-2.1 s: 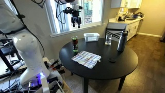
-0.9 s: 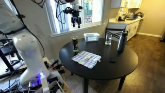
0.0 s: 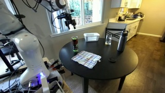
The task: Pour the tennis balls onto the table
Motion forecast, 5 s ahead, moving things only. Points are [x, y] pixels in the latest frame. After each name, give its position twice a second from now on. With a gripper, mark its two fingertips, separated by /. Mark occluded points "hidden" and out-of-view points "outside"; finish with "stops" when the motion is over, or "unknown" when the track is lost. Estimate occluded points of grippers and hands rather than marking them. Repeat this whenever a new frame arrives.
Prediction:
gripper: [75, 29]/[70, 29] [69, 32]/[64, 32] [70, 34]/[64, 36] [73, 34]/[66, 37] [72, 35]/[66, 38] [71, 36]/[66, 39] [71, 36]/[67, 39] [71, 36]/[67, 39] [70, 38]/[67, 40] [72, 40]/[70, 42] [73, 43]/[72, 44]

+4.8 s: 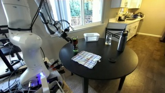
tennis ball: [75, 40] [75, 40] [75, 40] [76, 41] [76, 41] [76, 41] [76, 40] [77, 40] [78, 40] [79, 44] [78, 46]
tennis ball: [76, 49] [76, 49] [76, 50] [76, 50] [76, 50] [77, 50] [77, 50] [77, 50] [77, 48] [73, 46] [72, 45]
gripper: [73, 42]/[72, 43] [73, 43]/[72, 44] [75, 43]/[73, 45] [75, 43]/[74, 45] [76, 43]/[75, 44] [77, 43]/[76, 44] [77, 43]/[77, 44] [78, 43]/[77, 44] [79, 42]/[77, 44] [78, 44]/[76, 46] [76, 46]/[73, 48]

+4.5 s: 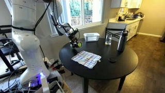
tennis ball can: [76, 45] [75, 46] [74, 46] [73, 47] [74, 46] [74, 46] [74, 46] [74, 44] [74, 40] [73, 40] [73, 41]
tennis ball: [79, 45] [78, 46] [77, 48] [76, 48] [77, 48] [77, 48] [77, 48] [78, 47] [80, 48] [89, 48] [96, 48]
tennis ball: [76, 45] [75, 46] [74, 46] [73, 47] [73, 46] [73, 46] [73, 46] [74, 44] [73, 40] [73, 40] [72, 40]
tennis ball: [73, 45] [72, 45] [71, 45] [71, 45] [71, 44] [70, 44] [70, 43] [71, 41] [70, 37] [70, 38] [69, 38]
gripper: [78, 44]/[76, 46] [76, 46]/[73, 48] [76, 46]/[73, 48] [76, 46]/[72, 48] [76, 45]/[72, 47] [75, 44]/[71, 47] [74, 44]/[71, 46] [74, 42]/[72, 44] [74, 37]/[72, 39] [72, 39]/[70, 41] [72, 38]/[70, 40]

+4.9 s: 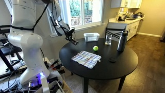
tennis ball can: [72, 41] [73, 39] [73, 38] [74, 36] [74, 36] [73, 36] [74, 37] [74, 37] [74, 37] [74, 39] [75, 41]
tennis ball: [96, 48] [99, 47] [102, 47] [104, 46] stops
tennis ball: [72, 41] [73, 39] [73, 38] [74, 38] [78, 46] [81, 53] [84, 60] [87, 63] stops
tennis ball: [69, 38] [70, 37] [71, 35] [72, 33] [71, 33] [71, 33] [73, 36] [78, 42] [91, 54] hidden hidden
gripper: [72, 38]/[70, 41] [72, 34]/[70, 37] [74, 34]/[71, 36] [74, 33]/[71, 35] [74, 33]/[71, 35] [73, 33]/[71, 36] [73, 34]/[71, 36] [74, 34]/[71, 36] [74, 34]/[72, 35] [73, 35]/[72, 36] [73, 37]/[72, 38]

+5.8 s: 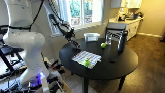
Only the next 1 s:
tennis ball can: [76, 44] [80, 43] [77, 44]

